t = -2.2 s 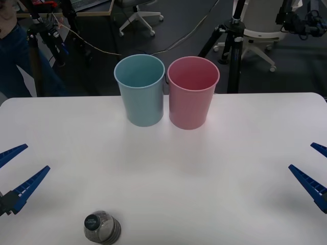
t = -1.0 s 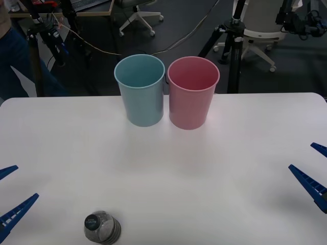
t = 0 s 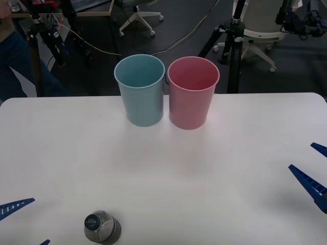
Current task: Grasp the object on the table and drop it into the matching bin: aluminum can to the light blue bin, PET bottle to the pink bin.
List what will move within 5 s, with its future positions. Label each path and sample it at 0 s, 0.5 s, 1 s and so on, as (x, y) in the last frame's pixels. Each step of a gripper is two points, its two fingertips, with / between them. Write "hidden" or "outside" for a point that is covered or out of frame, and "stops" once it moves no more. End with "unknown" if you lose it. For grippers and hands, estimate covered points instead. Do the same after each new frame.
clear PET bottle with black cap: (103, 228) (103, 228) (103, 228) (103, 228) (103, 228) (102, 227) (101, 223) (94, 209) (87, 194) (88, 178) (91, 159)
robot's left gripper: (46, 238)/(31, 201) outside/(48, 206) outside/(65, 207) (86, 244)/(78, 205) (102, 243)/(94, 203) (116, 240)/(108, 201) (114, 226)/(112, 212) (111, 217)/(109, 208) (101, 194)/(98, 186) (100, 179)/(97, 171) (108, 162)/(104, 154)

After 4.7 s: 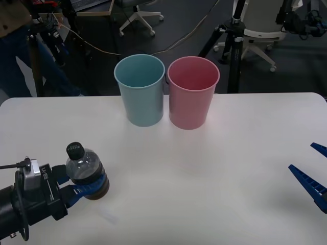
clear PET bottle with black cap: (88, 173) (94, 151) (105, 121) (117, 92) (137, 65) (158, 42) (182, 29) (197, 25) (208, 29) (212, 34) (210, 35)
robot's left gripper: (103, 172)/(99, 165) (108, 152)/(104, 144) (118, 125)/(113, 117) (135, 98)/(130, 90) (155, 72)/(150, 65) (174, 48)/(168, 42) (196, 34)/(190, 29) (210, 27)/(204, 23) (219, 31)/(213, 27) (224, 36)/(217, 32) (221, 38)/(215, 33)

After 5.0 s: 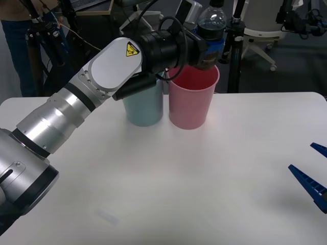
clear PET bottle with black cap: (210, 35) (210, 34) (202, 82) hidden hidden hidden hidden hidden hidden hidden hidden
robot's left gripper: (221, 38)/(215, 33) (225, 35)/(211, 27) (234, 36)/(206, 20) (234, 36)/(206, 20) (237, 34)/(209, 17) (229, 42)/(204, 20) (205, 48)/(185, 24) (171, 59)/(154, 32) (123, 74)/(110, 45) (84, 94)/(72, 64) (70, 125)/(58, 96)

